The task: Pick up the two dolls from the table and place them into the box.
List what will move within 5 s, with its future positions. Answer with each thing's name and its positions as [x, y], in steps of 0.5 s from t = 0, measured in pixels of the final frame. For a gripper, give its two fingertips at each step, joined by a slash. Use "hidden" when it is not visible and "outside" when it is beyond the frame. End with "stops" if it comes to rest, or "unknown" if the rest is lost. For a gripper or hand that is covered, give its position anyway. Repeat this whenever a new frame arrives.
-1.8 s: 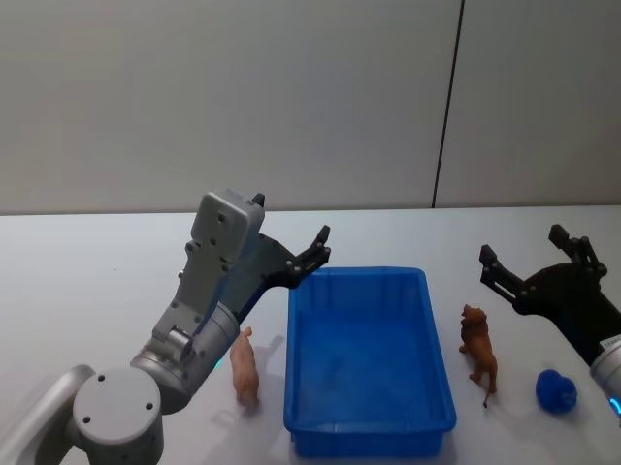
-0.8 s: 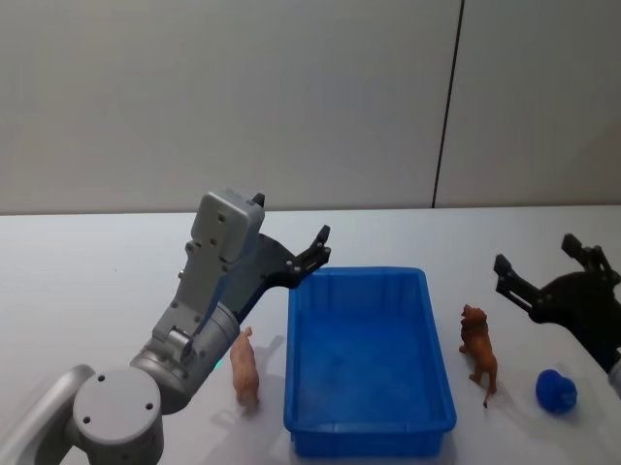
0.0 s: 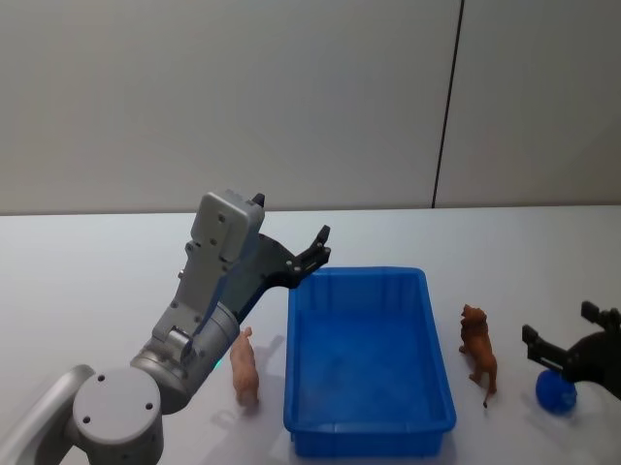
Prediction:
blue rubber duck: [556, 391] [556, 391] [556, 391] [556, 391] [557, 384] [542, 323] [526, 262] [472, 257] [413, 270] [379, 295] [345, 321]
right gripper: [527, 328]/[586, 305] [529, 364]/[585, 340] [528, 390]/[581, 365] [535, 394]/[574, 375] [544, 387]/[571, 372] [529, 327]/[559, 317] [514, 267]/[547, 261] [462, 262]/[493, 255] [409, 271]/[440, 261] [393, 286]/[430, 263] [378, 301]/[421, 265]

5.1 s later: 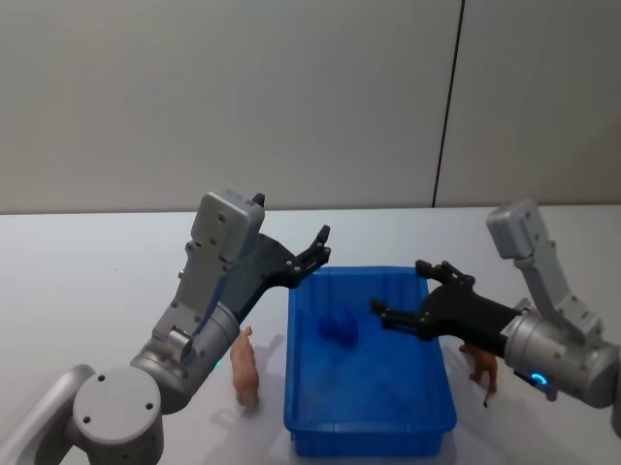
brown toy lion: [478, 350] [478, 350] [478, 350] [478, 347] [478, 344] [478, 341] [452, 301] [420, 258] [401, 272] [391, 322] [385, 353]
right gripper: [375, 304]/[419, 265] [427, 302]/[475, 271] [460, 313]/[510, 290] [460, 315]/[503, 297] [459, 317]/[495, 304] [459, 320]/[487, 311] [432, 281]/[462, 272] [400, 239]/[432, 229] [376, 238]/[412, 221] [358, 262]/[399, 237] [363, 277]/[409, 246]

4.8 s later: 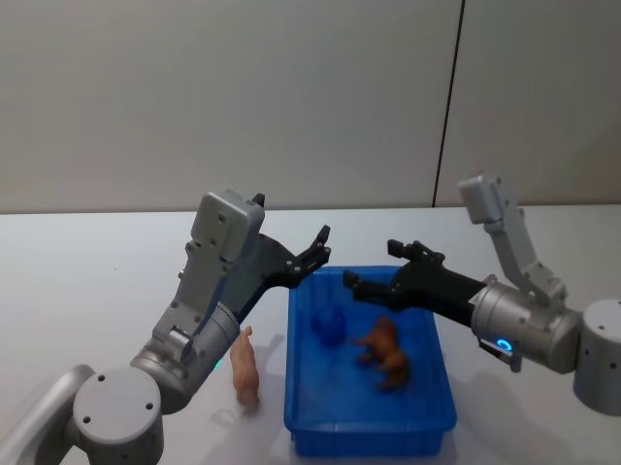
pink toy pig: [244, 367] [244, 367] [244, 367] [244, 367] [244, 367] [244, 367] [244, 367] [244, 367] [241, 364] [238, 360] [233, 332]
left gripper: [260, 196]/[326, 228] [255, 200]/[321, 231] [250, 203]/[317, 234] [245, 207]/[312, 237] [216, 255]/[283, 283] [202, 300]/[269, 327] [199, 330]/[266, 356] [204, 346]/[267, 371] [213, 354]/[261, 371] [224, 360]/[253, 368] [219, 333]/[248, 341]
right gripper: [346, 277]/[391, 246] [388, 276]/[435, 247] [430, 275]/[478, 247] [473, 274]/[522, 248] [477, 275]/[527, 249] stops

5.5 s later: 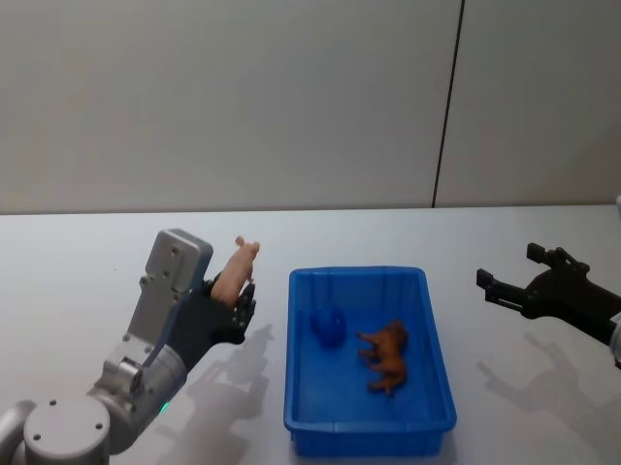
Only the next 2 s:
brown toy lion: [386, 357] [386, 357] [389, 358] [398, 364] [399, 365]
pink toy pig: [235, 275] [285, 260] [335, 300] [335, 361] [335, 358]
left gripper: [220, 275]/[251, 286] [270, 256]/[301, 271] [321, 265]/[354, 291] [322, 255]/[372, 293] [291, 226]/[348, 262]

